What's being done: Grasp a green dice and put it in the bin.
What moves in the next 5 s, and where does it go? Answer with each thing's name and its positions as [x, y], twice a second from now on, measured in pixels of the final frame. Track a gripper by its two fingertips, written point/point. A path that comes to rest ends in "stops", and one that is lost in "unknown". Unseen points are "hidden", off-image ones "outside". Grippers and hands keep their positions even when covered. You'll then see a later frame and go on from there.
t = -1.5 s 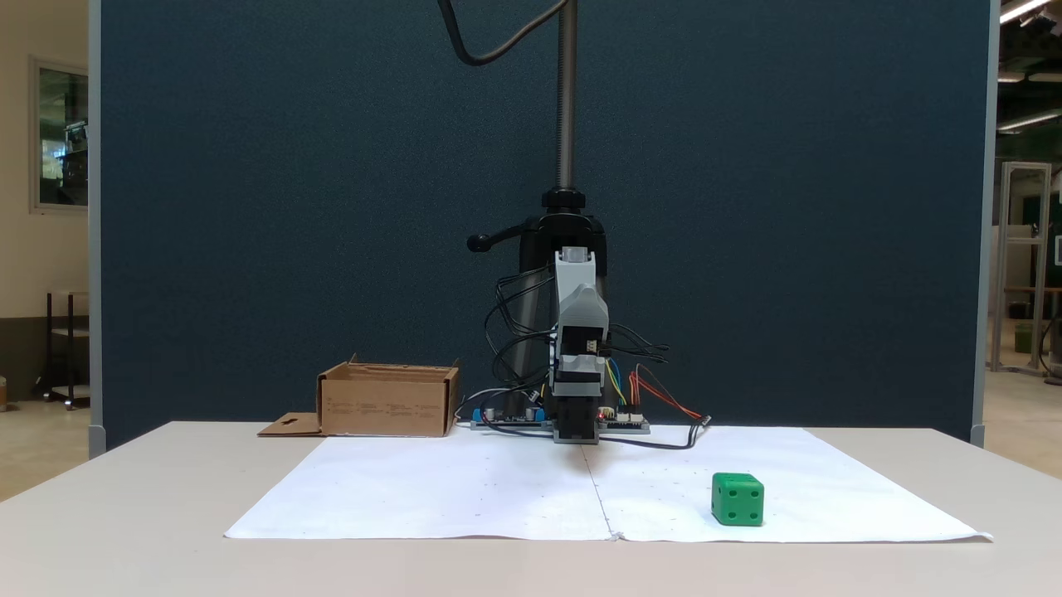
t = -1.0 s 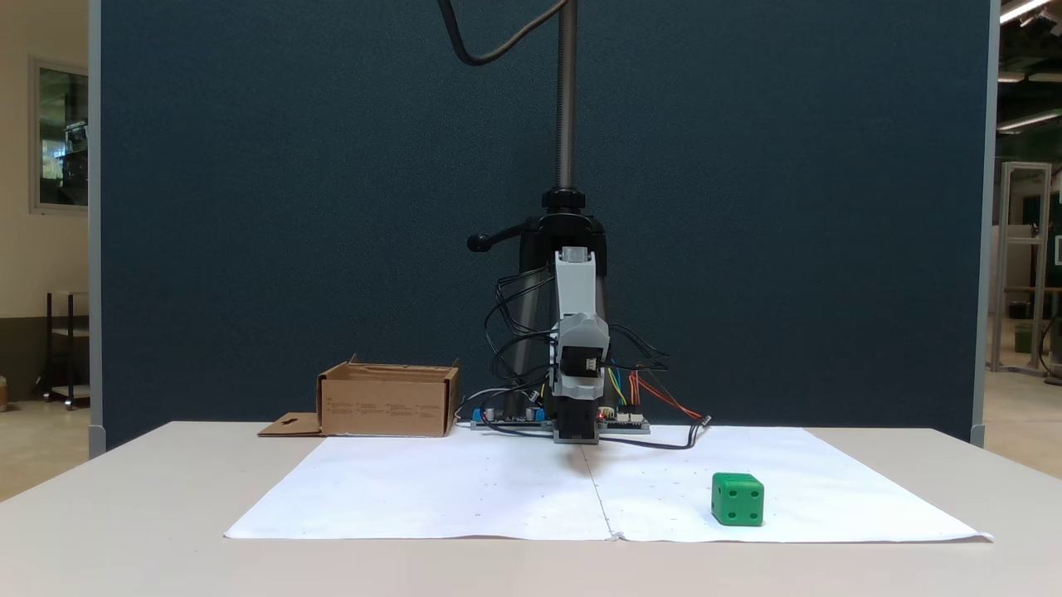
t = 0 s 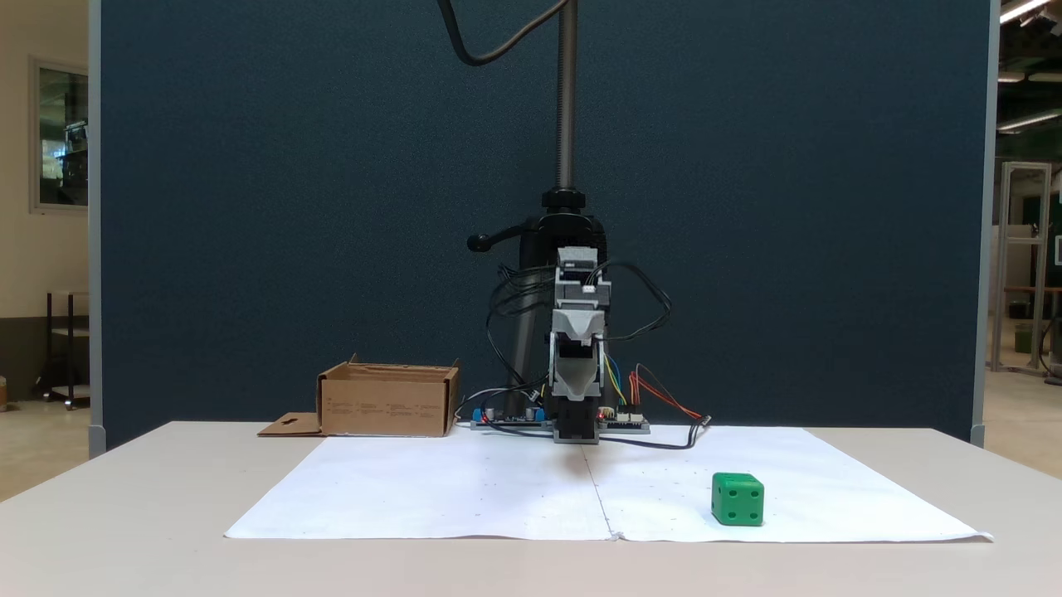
grey robot gripper: [582, 340]/[576, 396] [593, 329]/[584, 370] [604, 317]/[592, 344] [622, 310]/[608, 325] [683, 316]/[660, 332] [737, 334]/[711, 350] [747, 344]/[731, 359] [747, 349]/[738, 365] [746, 396]/[738, 400] [739, 418]/[734, 416] [741, 440]/[735, 436]

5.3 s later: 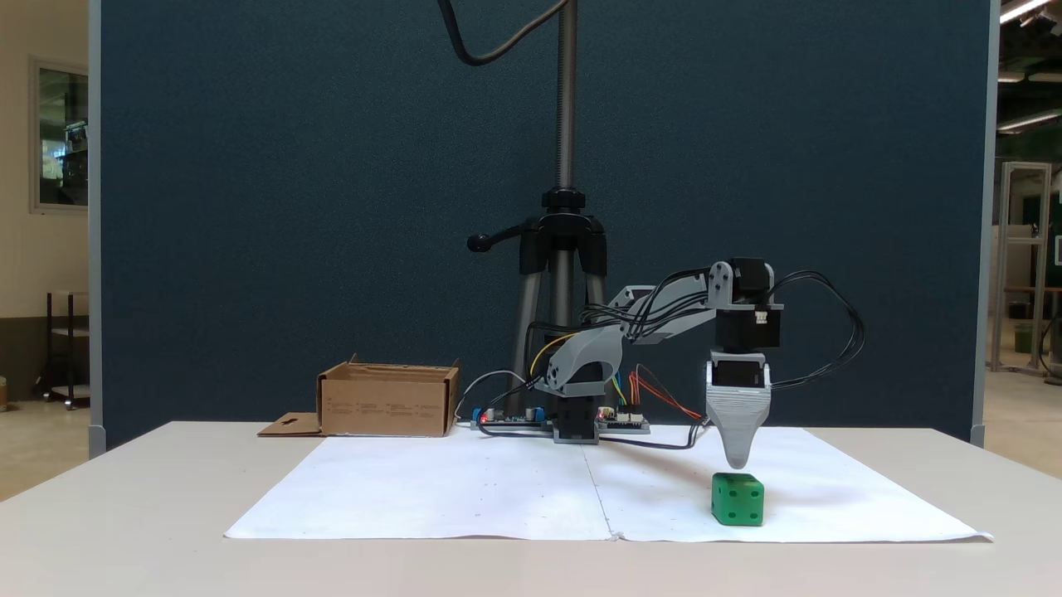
green dice: [737, 499] [737, 499] [737, 499] [737, 499] [737, 499] [736, 494] [733, 481] [710, 415] [662, 365] [508, 337] [435, 312]
grey robot gripper: [737, 466]/[733, 458] [735, 480]/[729, 467] [736, 500]/[730, 485] [742, 519]/[733, 501] [743, 525]/[733, 506] [743, 521]/[733, 503] [741, 505]/[731, 491] [715, 438]/[707, 429] [665, 385]/[660, 380] [496, 352]/[516, 353] [414, 322]/[450, 327]

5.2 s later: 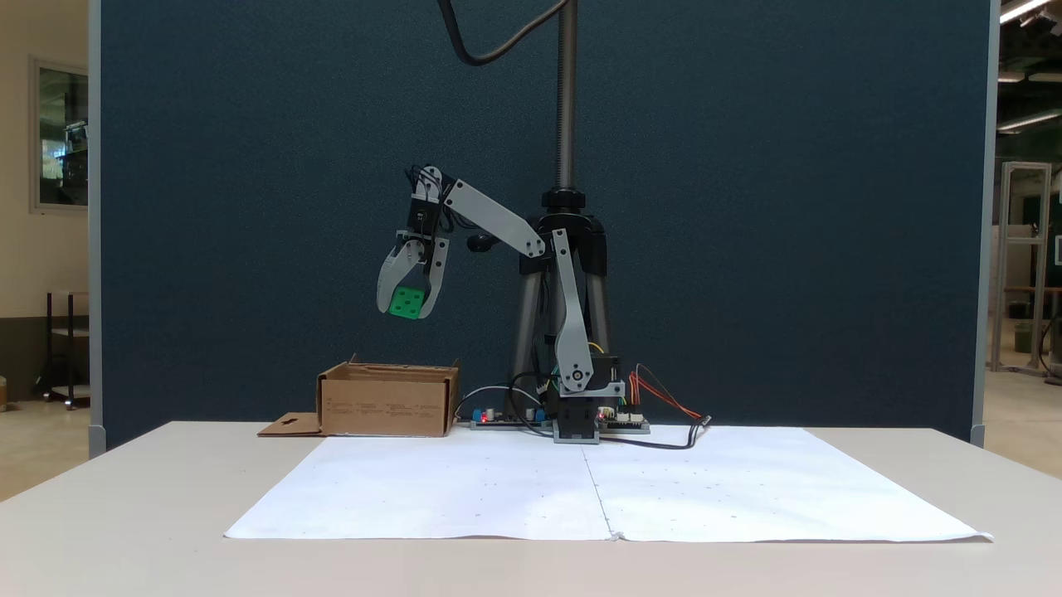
green dice: [407, 302] [402, 330] hidden hidden hidden hidden hidden hidden hidden hidden hidden
grey robot gripper: [382, 310]/[423, 317] [380, 340]/[420, 342] [362, 347]/[420, 353] [359, 305]/[414, 324] [444, 260]/[482, 295] [579, 277]/[577, 315] [581, 311]/[577, 347] [579, 339]/[577, 384] [578, 366]/[576, 421] [580, 351]/[578, 421] [582, 309]/[581, 379]

